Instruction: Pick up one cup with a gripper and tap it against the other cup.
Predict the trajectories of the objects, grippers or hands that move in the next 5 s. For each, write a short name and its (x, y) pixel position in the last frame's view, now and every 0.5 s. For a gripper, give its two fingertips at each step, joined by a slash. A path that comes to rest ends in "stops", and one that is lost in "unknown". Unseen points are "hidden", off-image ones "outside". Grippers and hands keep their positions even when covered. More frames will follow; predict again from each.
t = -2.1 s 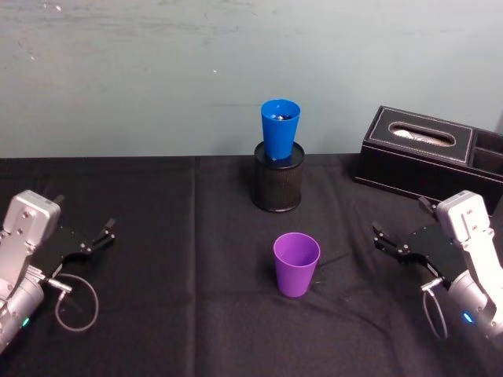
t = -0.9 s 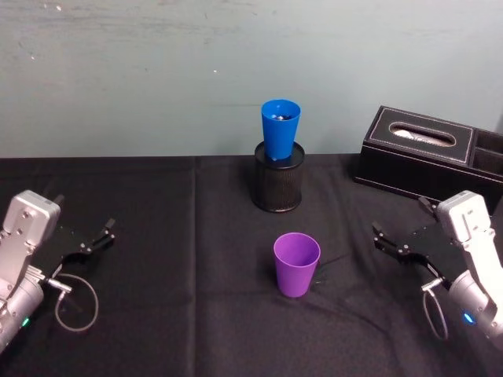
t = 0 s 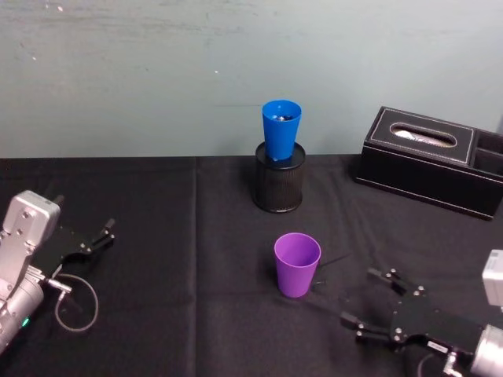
purple plastic cup: (296, 264) (296, 264) (296, 264) (294, 264) (291, 264) (290, 263) (290, 263) (291, 263) (293, 263) (294, 263) (295, 253)
robot's right gripper: (340, 315)/(364, 272) (307, 300)/(333, 263) (290, 281)/(318, 247) (281, 270)/(311, 238) (276, 267)/(305, 235) (279, 263)/(302, 238) stops

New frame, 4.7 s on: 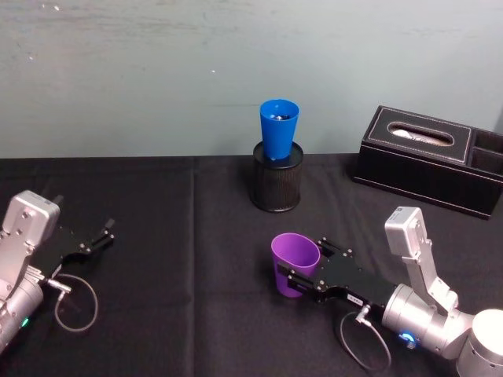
purple plastic cup: (294, 263) (296, 246) (298, 228) (298, 217) (296, 218) (296, 218) (296, 218) (295, 218) (292, 218) (292, 218) (292, 210)
robot's right gripper: (280, 262)/(301, 239) (281, 250)/(302, 228) (284, 222)/(306, 196) (281, 215)/(303, 189) (280, 216)/(302, 190) (280, 216)/(302, 190) (280, 216)/(302, 190) (280, 216)/(302, 190) (280, 216)/(302, 190) (280, 216)/(302, 190) (279, 206)/(302, 181)

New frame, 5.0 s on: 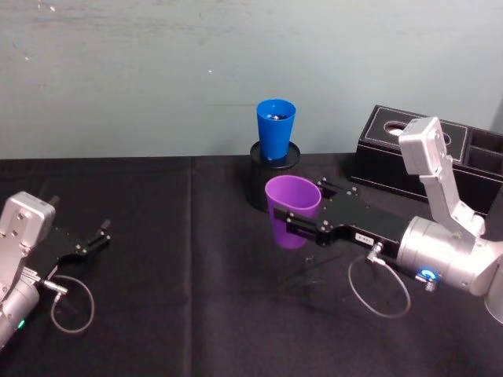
purple plastic cup: (292, 210) (287, 188) (289, 171) (295, 159) (297, 154) stops
robot's right gripper: (279, 206)/(302, 181) (274, 184)/(297, 163) (277, 162)/(302, 145) (282, 150)/(307, 136) (282, 144)/(307, 130) stops

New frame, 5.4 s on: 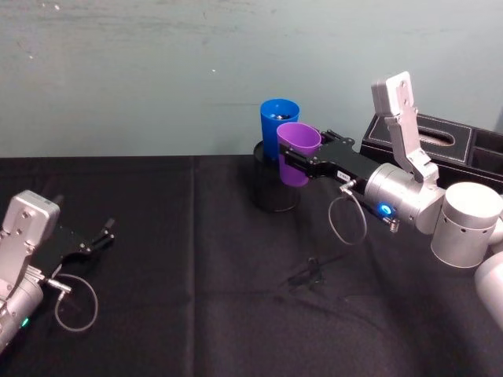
purple plastic cup: (297, 152) (297, 152) (297, 152) (287, 150) (285, 149) (287, 149) (288, 146) (288, 142) stops
robot's right gripper: (282, 144)/(307, 130) (282, 144)/(307, 130) (282, 144)/(307, 130) (276, 142)/(301, 128) (275, 140)/(300, 127) (276, 140)/(301, 127) (276, 137)/(302, 124) (275, 133)/(301, 120) stops

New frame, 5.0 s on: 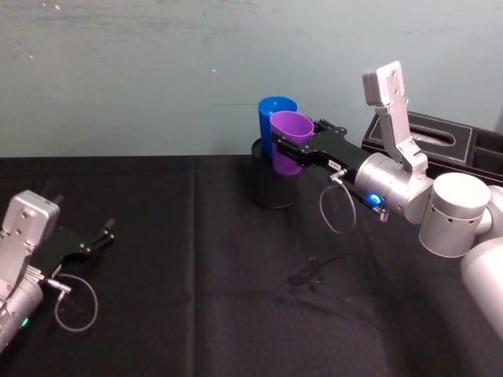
purple plastic cup: (290, 141) (290, 141) (290, 141) (290, 141) (290, 141) (290, 141) (290, 141) (287, 140) (286, 154) (288, 188) (289, 223)
robot's right gripper: (275, 132)/(300, 119) (275, 132)/(300, 119) (275, 132)/(300, 119) (275, 132)/(300, 119) (275, 132)/(300, 119) (275, 132)/(300, 119) (275, 132)/(300, 119) (275, 132)/(300, 119) (270, 145)/(295, 130) (281, 195)/(304, 173) (277, 221)/(299, 196)

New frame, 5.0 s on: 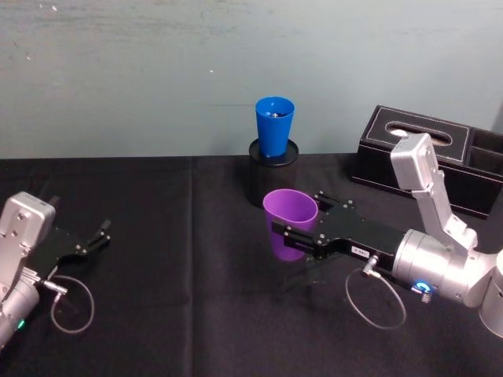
purple plastic cup: (289, 223) (289, 222) (290, 221) (291, 221) (292, 220) (295, 228) (300, 250) (297, 261) stops
robot's right gripper: (277, 221)/(299, 196) (278, 220)/(300, 195) (278, 219)/(300, 195) (278, 220)/(300, 195) (278, 220)/(300, 195) (279, 225)/(301, 201) (285, 247)/(307, 225) (282, 259)/(303, 236) (282, 264)/(302, 240) stops

